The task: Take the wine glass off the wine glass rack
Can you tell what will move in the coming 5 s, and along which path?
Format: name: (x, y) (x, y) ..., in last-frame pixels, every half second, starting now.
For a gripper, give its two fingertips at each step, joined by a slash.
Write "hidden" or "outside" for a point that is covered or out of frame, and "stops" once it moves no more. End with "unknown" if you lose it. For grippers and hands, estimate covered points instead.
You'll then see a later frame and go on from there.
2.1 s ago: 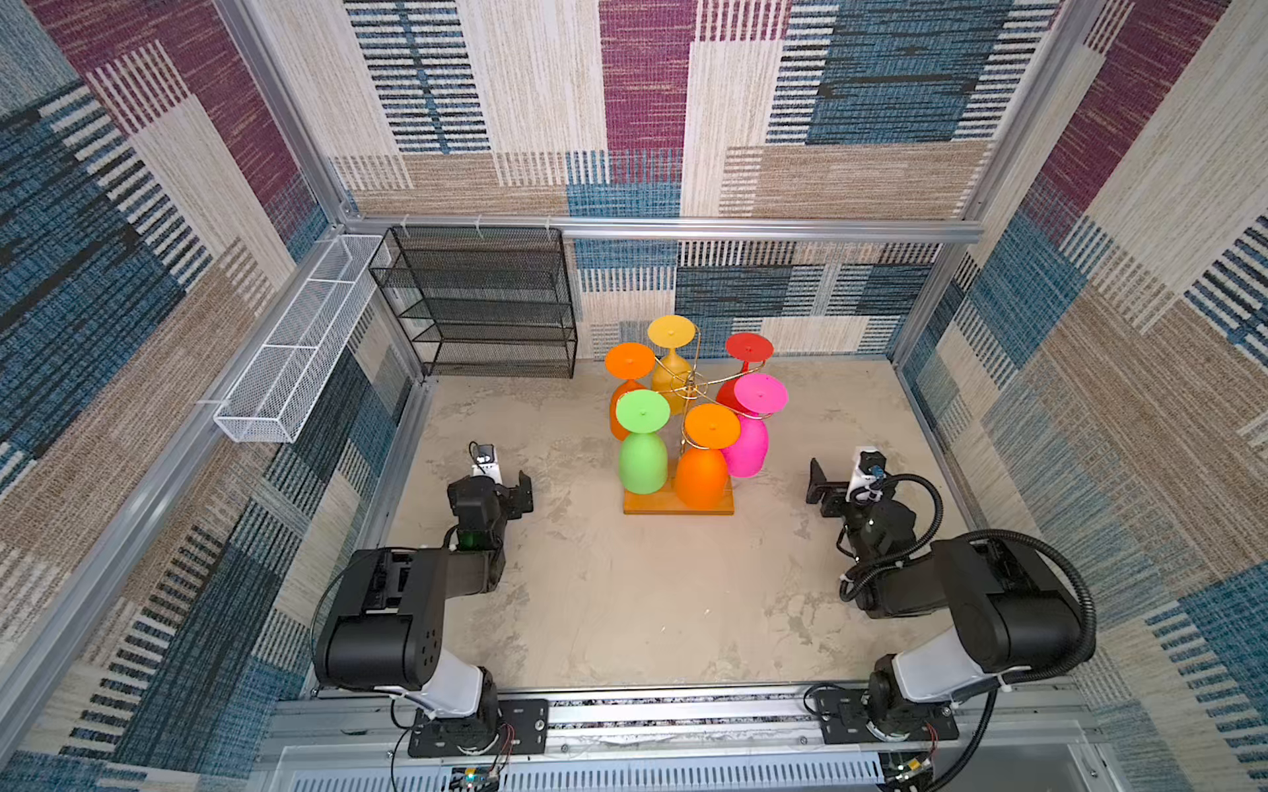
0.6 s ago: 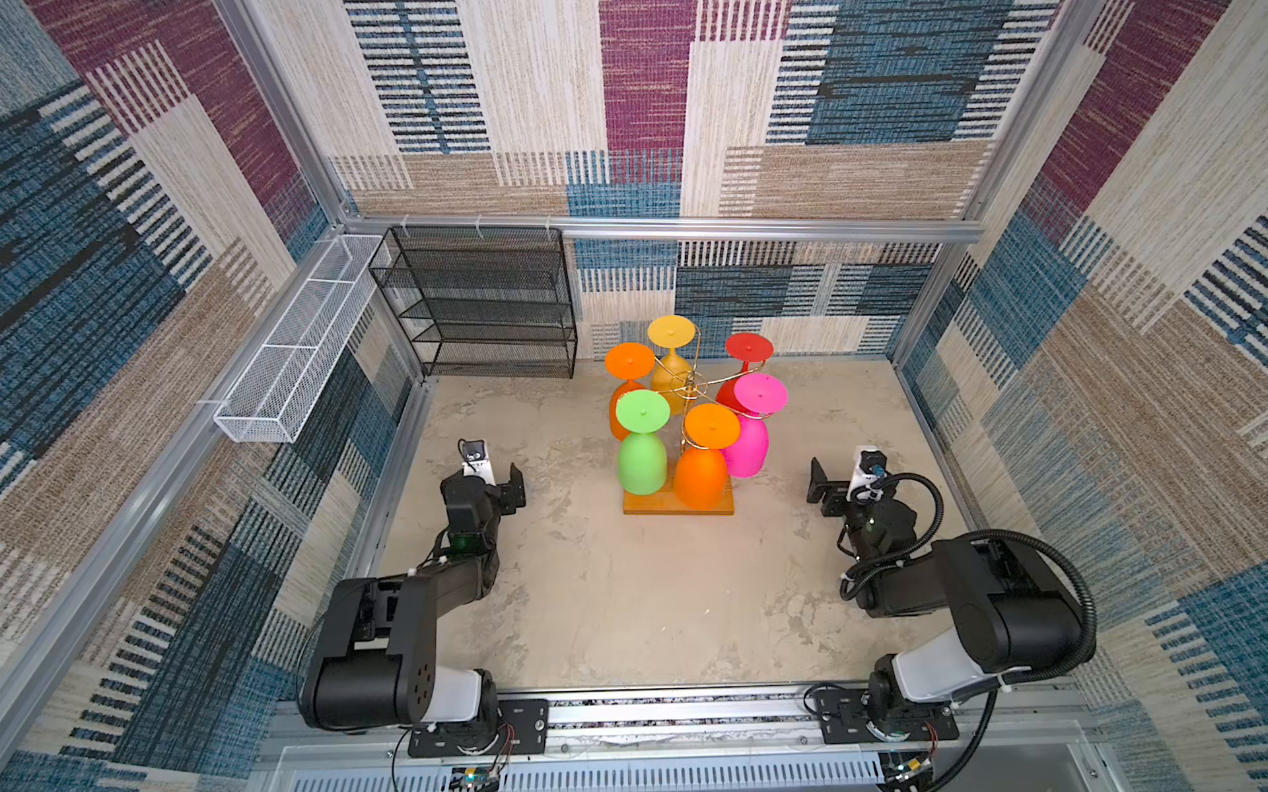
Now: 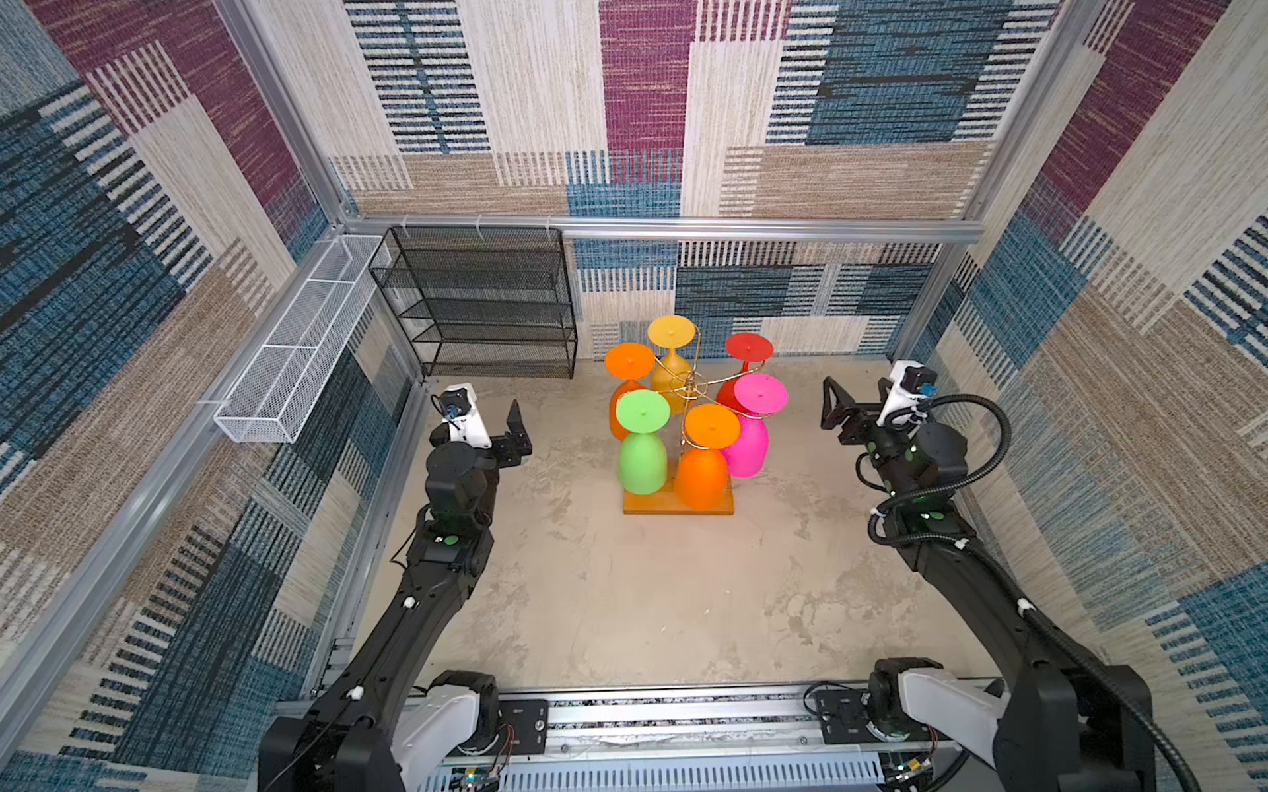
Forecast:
robot's left gripper: (463, 411)/(515, 403) (498, 422)/(543, 415) (505, 429)/(550, 422) stops
robot's right gripper: (828, 380)/(879, 381) (819, 303)/(846, 309) (783, 335)/(793, 351) (782, 334)/(788, 350) (778, 336)/(782, 351) (764, 333)/(767, 344) (761, 340)/(763, 344) (762, 334)/(762, 334) (764, 329)/(764, 329) (780, 339)/(780, 339) (779, 346)/(779, 346)

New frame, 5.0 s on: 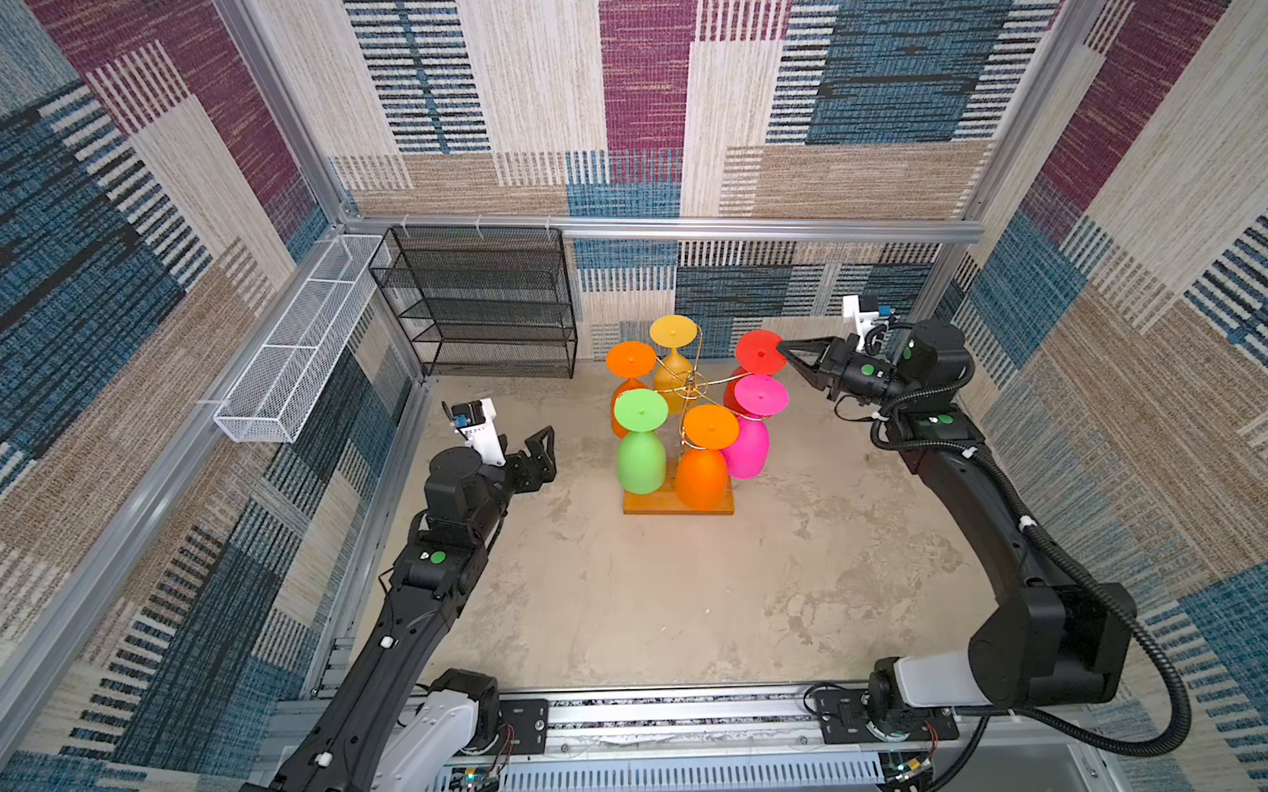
red wine glass: (751, 376) (736, 370) (725, 356) (733, 343) (780, 332) (838, 299) (769, 293) (719, 311) (701, 335) (688, 335) (684, 339)
robot's left gripper: (507, 437)/(551, 430) (507, 437)/(551, 430) (507, 437)/(551, 430) (507, 437)/(551, 430) (502, 434)/(547, 427) (547, 372)/(581, 383) (633, 325)/(631, 338) (651, 333)/(645, 348) (661, 335)/(655, 349) (663, 340)/(658, 352) (662, 348)/(659, 355)
robot's right gripper: (779, 346)/(779, 346) (760, 341)/(760, 341) (746, 322)/(746, 323) (759, 307)/(759, 308) (819, 306)/(819, 307) (883, 286)/(883, 286) (842, 296)/(841, 295) (796, 312)/(795, 312) (780, 328)/(779, 328) (773, 316)/(772, 316) (772, 315)/(771, 316)

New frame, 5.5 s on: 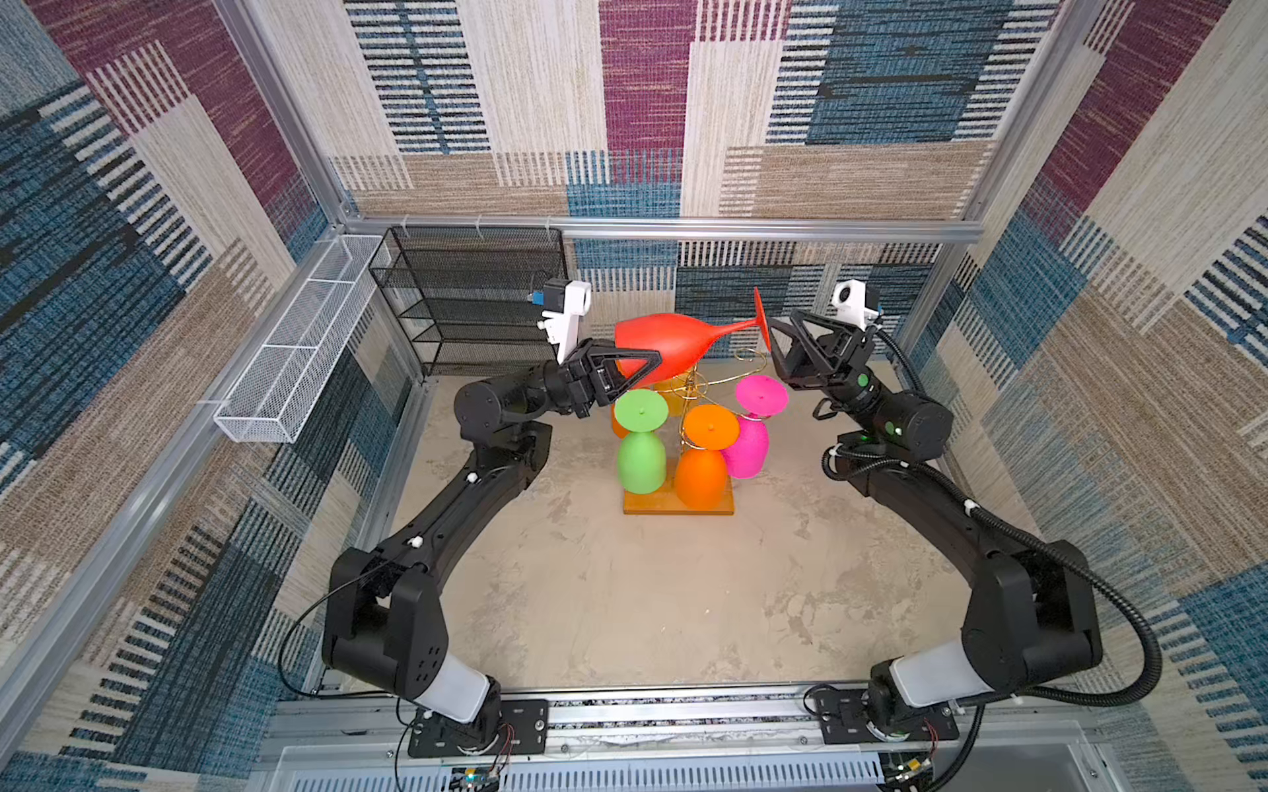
red wine glass: (680, 343) (661, 345) (656, 364) (709, 453) (727, 531) (699, 561) (688, 570) (692, 577) stops
robot's left gripper: (659, 354)/(658, 356) (643, 358)/(643, 360) (644, 392)/(644, 394) (704, 480)/(705, 483) (723, 554)/(724, 557) (695, 587)/(696, 590) (696, 603)/(696, 607) (702, 602)/(702, 605) (702, 599)/(703, 605) (703, 579)/(709, 613) (702, 542)/(713, 613)
robot's right gripper: (795, 313)/(766, 320) (847, 294)/(828, 291) (850, 311)/(876, 315) (860, 317)/(894, 333) (864, 334)/(899, 352) (867, 344)/(902, 362) (866, 347)/(902, 365) (866, 346)/(901, 363) (863, 348)/(897, 365) (861, 352)/(896, 369) (855, 353)/(888, 369)

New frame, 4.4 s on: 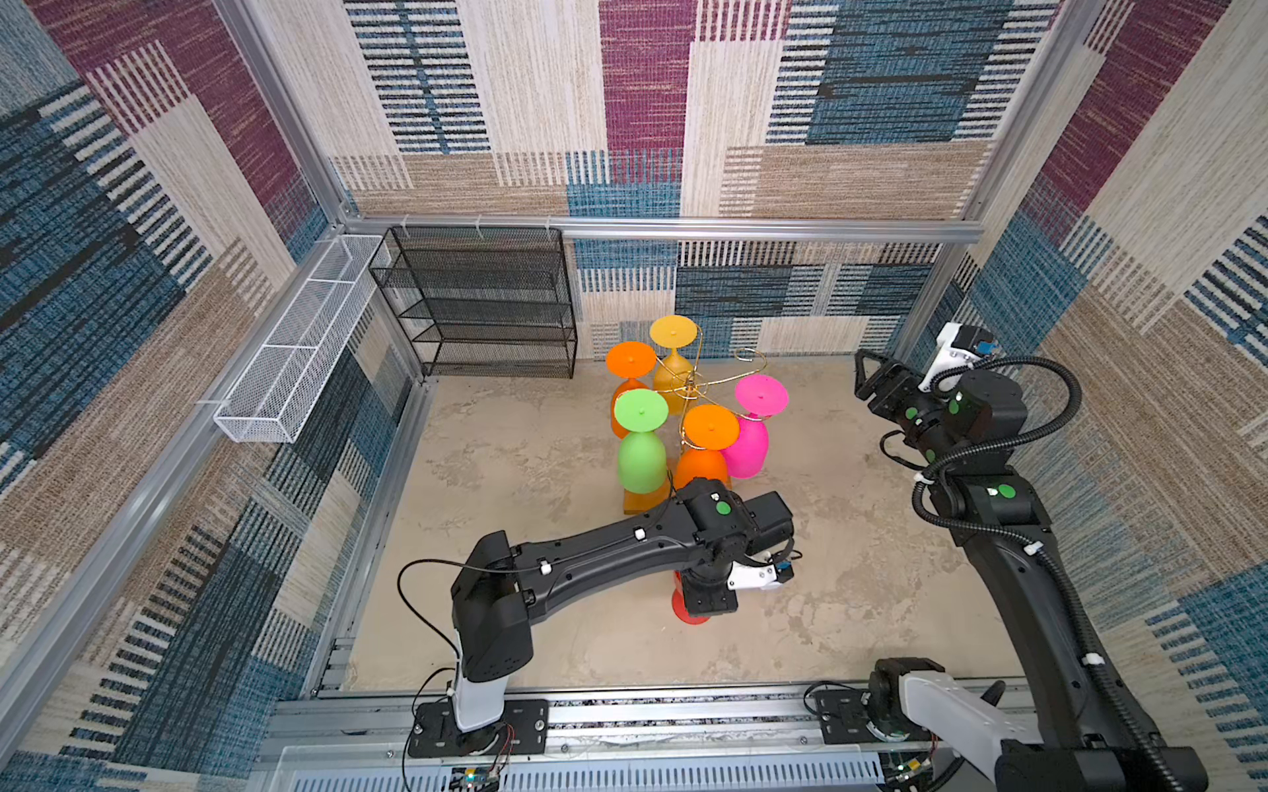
pink wine glass: (751, 430) (751, 430) (751, 430) (751, 430) (751, 430) (755, 418) (756, 411) (761, 410) (760, 414) (747, 416) (743, 405)
robot's left gripper: (702, 589)/(706, 610) (703, 546)/(714, 614) (667, 538)/(682, 617) (605, 472)/(646, 544) (604, 452)/(652, 519) (604, 451)/(653, 516) (605, 452)/(653, 517) (602, 454)/(650, 519) stops
robot's right gripper: (861, 352)/(895, 369) (859, 353)/(892, 369) (823, 361)/(842, 375) (785, 377)/(795, 388) (773, 381)/(780, 389) (772, 384)/(774, 386) (775, 382)/(775, 382) (783, 381)/(783, 381) (783, 387)/(784, 387) (766, 386)/(766, 387) (761, 371)/(761, 372)

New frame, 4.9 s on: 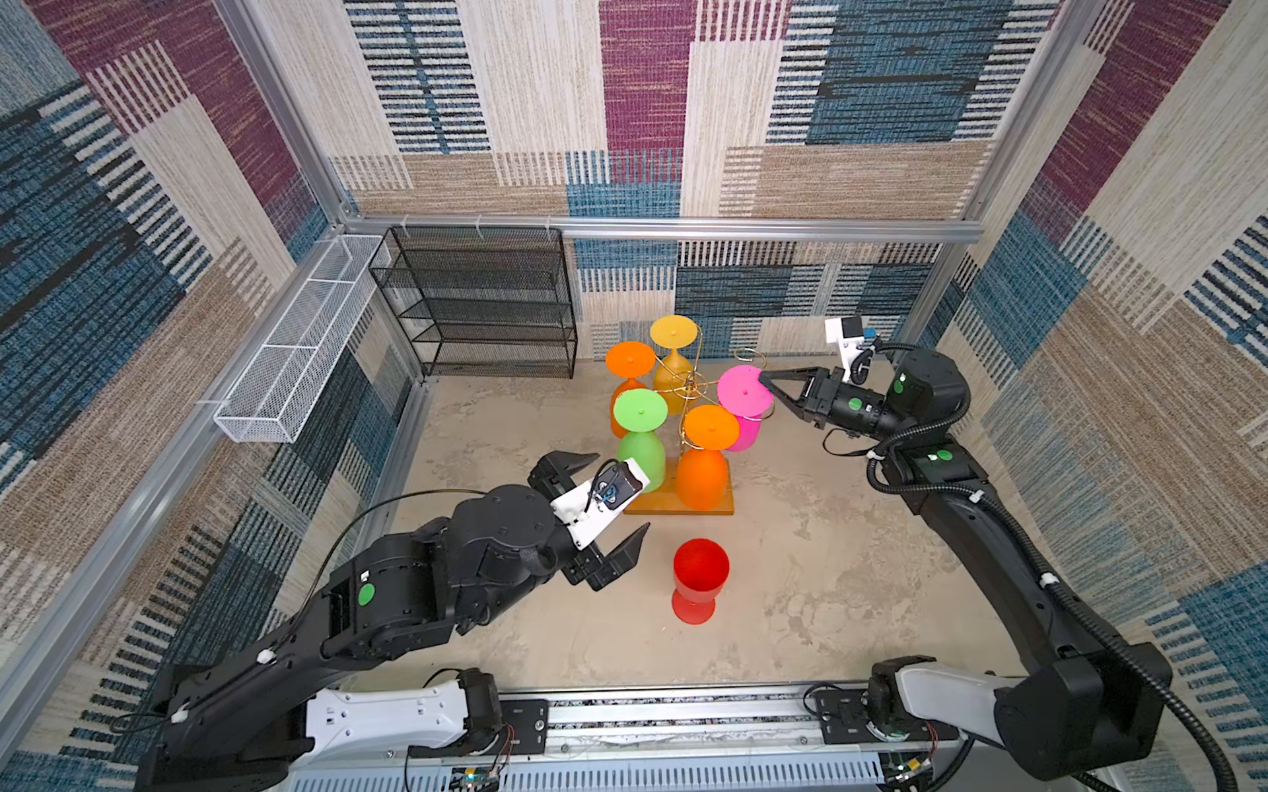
pink wine glass: (743, 408) (743, 393) (790, 388) (856, 352) (813, 352) (762, 361) (741, 368) (720, 360) (711, 362) (709, 362) (664, 372)
robot's left gripper: (598, 459)/(645, 523) (594, 462)/(640, 527) (596, 464)/(641, 529) (610, 398)/(665, 446) (665, 349)/(692, 377) (691, 344)/(698, 368) (695, 347)/(694, 364) (681, 356)/(679, 361) (677, 367)/(676, 369) (674, 370)/(673, 372) (632, 391)/(633, 393)
robot's right gripper: (761, 377)/(761, 377) (761, 358)/(761, 359) (811, 358)/(811, 359) (900, 335)/(901, 335) (879, 353)/(879, 352) (837, 373)/(836, 372) (826, 377)/(825, 376) (817, 346)/(815, 346) (800, 344)/(789, 346) (861, 349)/(826, 344) (900, 340)/(919, 348)

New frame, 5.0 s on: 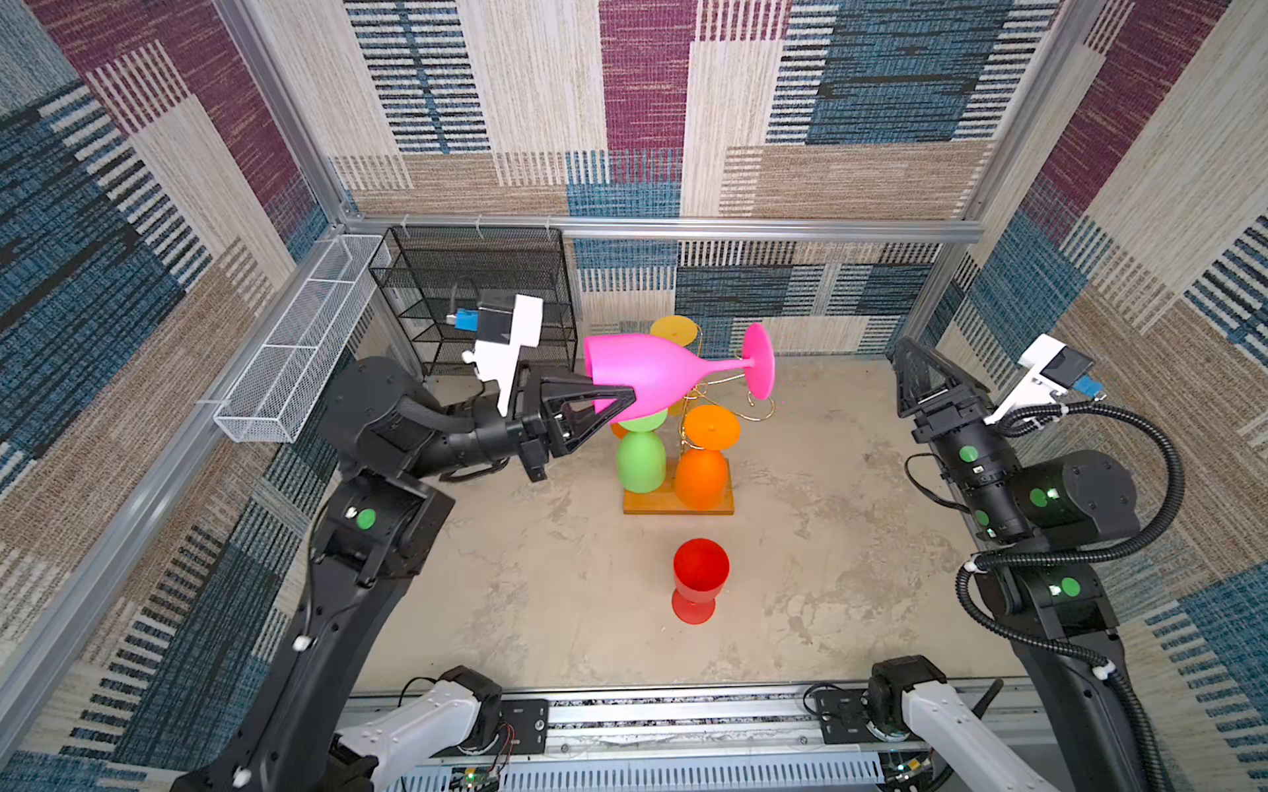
pink wine glass: (664, 372) (543, 413) (548, 490) (584, 543) (612, 557) (640, 570) stops
robot's left gripper: (632, 391)/(633, 393) (526, 435)/(528, 436) (545, 485)/(547, 486) (601, 562)/(603, 564) (642, 586)/(643, 588) (656, 585)/(658, 587) (650, 579)/(665, 595) (651, 558)/(671, 580) (603, 492)/(635, 517) (594, 454)/(630, 479) (587, 446)/(624, 471)
robot's right gripper: (900, 340)/(919, 348) (861, 350)/(887, 362) (846, 351)/(873, 364) (832, 345)/(859, 358) (825, 347)/(850, 361) (823, 350)/(848, 363) (820, 352)/(845, 365) (821, 357)/(842, 367) (780, 413)/(789, 418) (753, 436)/(759, 442) (730, 434)/(736, 441)

